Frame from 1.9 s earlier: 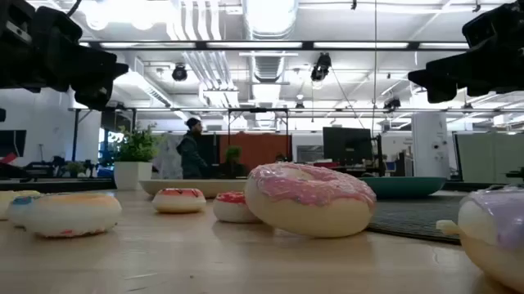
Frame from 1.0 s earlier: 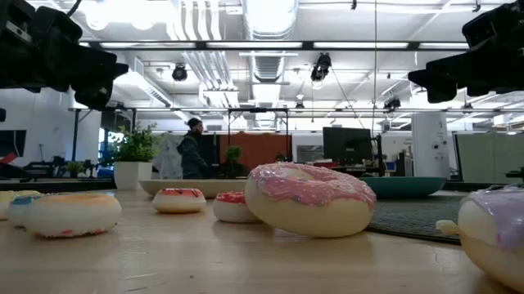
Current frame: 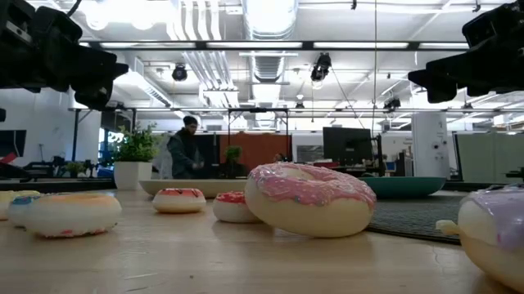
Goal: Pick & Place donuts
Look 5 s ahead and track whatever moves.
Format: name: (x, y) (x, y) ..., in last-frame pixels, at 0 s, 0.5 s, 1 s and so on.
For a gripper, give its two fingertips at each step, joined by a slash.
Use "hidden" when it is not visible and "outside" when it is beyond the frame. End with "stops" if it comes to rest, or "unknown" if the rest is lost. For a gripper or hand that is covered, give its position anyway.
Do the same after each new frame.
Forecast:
robot's right gripper: (426, 69)/(409, 77) (426, 69)/(409, 77) (426, 68)/(409, 77) (417, 42)/(411, 69) (475, 88)/(482, 114) outside outside outside outside outside outside

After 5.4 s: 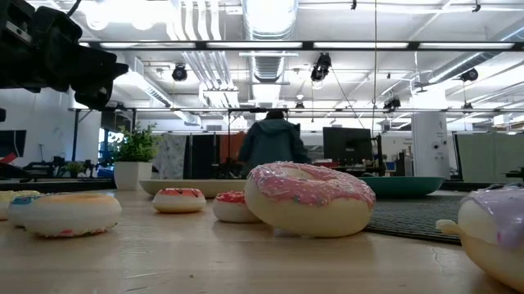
chocolate frosted donut: hidden hidden (433, 41) (403, 35) (353, 25) (313, 14) hidden hidden hidden hidden hidden
robot's left gripper: (124, 80)/(117, 73) (124, 80)/(117, 73) (124, 80)/(117, 73) (124, 80)/(117, 73) outside (158, 37)/(155, 24) outside (252, 5)/outside outside outside outside
robot's right gripper: outside outside (446, 17)/(446, 17) (405, 24)/(405, 25) (348, 16)/(348, 17) (311, 4)/(311, 4) outside outside outside outside outside

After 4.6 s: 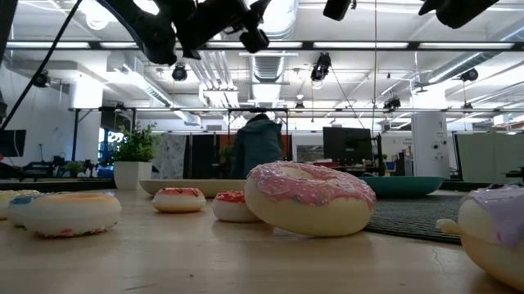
chocolate frosted donut: hidden hidden hidden hidden hidden hidden hidden hidden hidden (318, 4) (350, 100)
robot's left gripper: outside outside outside outside outside outside outside outside outside (318, 17)/(318, 16) (343, 112)/(344, 111)
robot's right gripper: outside outside outside outside outside outside outside outside outside (363, 7)/(369, 29) (369, 23)/(380, 41)

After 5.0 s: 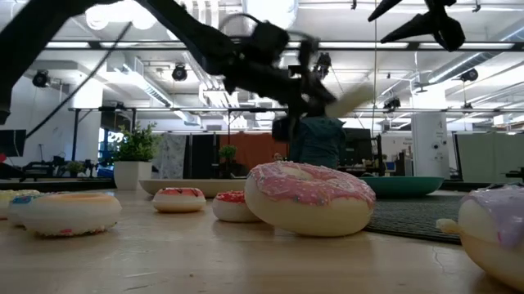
chocolate frosted donut: (350, 100) (355, 170) (348, 174) (341, 178) stops
pink sprinkled donut: (310, 199) (310, 199) (310, 199) (310, 199) (310, 199) (310, 199) (310, 199) (310, 199) (311, 198) (312, 128) (370, 125)
robot's left gripper: (343, 112)/(344, 111) (340, 177)/(344, 174) (323, 173)/(336, 165) (309, 110)/(318, 99) (232, 88)/(237, 71) (185, 94)/(185, 74) (177, 88)/(176, 67) (178, 88)/(176, 67) (178, 89)/(176, 68) (178, 89)/(176, 68) (186, 79)/(184, 57)
robot's right gripper: (369, 23)/(380, 41) (377, 3)/(388, 19) (378, 19)/(390, 34) (381, 19)/(390, 34) (411, 64)/(405, 83) (371, 114)/(370, 130) (313, 156)/(323, 160) (310, 183)/(317, 182) (308, 193)/(314, 191) (315, 152)/(315, 152) (396, 107)/(396, 107)

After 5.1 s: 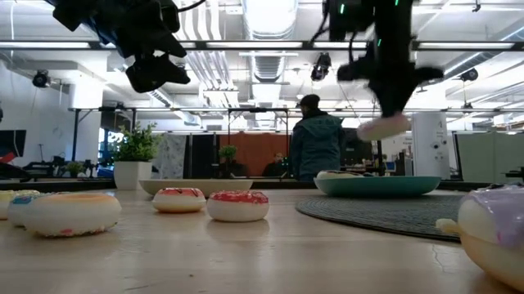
pink sprinkled donut: (384, 127) (373, 166) (377, 180) (377, 181) (377, 181) (377, 181) (377, 181) (377, 181) (377, 181) (377, 181) hidden
purple frosted donut: (509, 237) (509, 237) (509, 237) (509, 237) (509, 237) (509, 237) (500, 199) (489, 152) (461, 110) (403, 150) (389, 171)
robot's left gripper: (186, 79)/(184, 57) (189, 83)/(191, 62) (190, 82)/(192, 62) (191, 81)/(193, 61) (190, 82)/(192, 62) (188, 84)/(189, 65) stops
robot's right gripper: (389, 126)/(390, 126) (378, 166)/(381, 166) (375, 166)/(388, 162) (363, 134)/(373, 130) (390, 104)/(360, 110) outside/(473, 157) outside outside (466, 98)/(466, 98) (408, 152)/(409, 152) (391, 173)/(399, 172)

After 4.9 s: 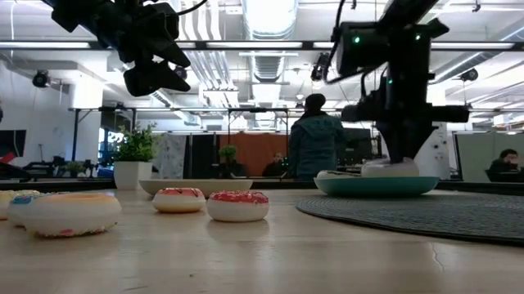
small yellow donut: (11, 205) (11, 205) (11, 205) (11, 205) (13, 204) (20, 201) (132, 155) (168, 174) (180, 153) (184, 158) (195, 136)
robot's left gripper: (187, 86)/(188, 67) (187, 87)/(188, 68) (124, 132)/(111, 118) (42, 174)/(19, 157) (25, 199)/outside (25, 208)/(15, 207) (144, 141)/(144, 141) (168, 184)/(168, 184) (179, 157)/(181, 155) (182, 163)/(185, 160) (194, 143)/(196, 137)
robot's right gripper: (396, 170)/(401, 170) (401, 150)/(417, 144) (382, 106)/(386, 104) (389, 127)/(394, 122) (389, 127)/(394, 122) (389, 127)/(395, 122) (385, 109)/(398, 105) (384, 110)/(398, 106) (387, 116)/(400, 111) (259, 94)/(273, 104) (214, 112)/(214, 113)

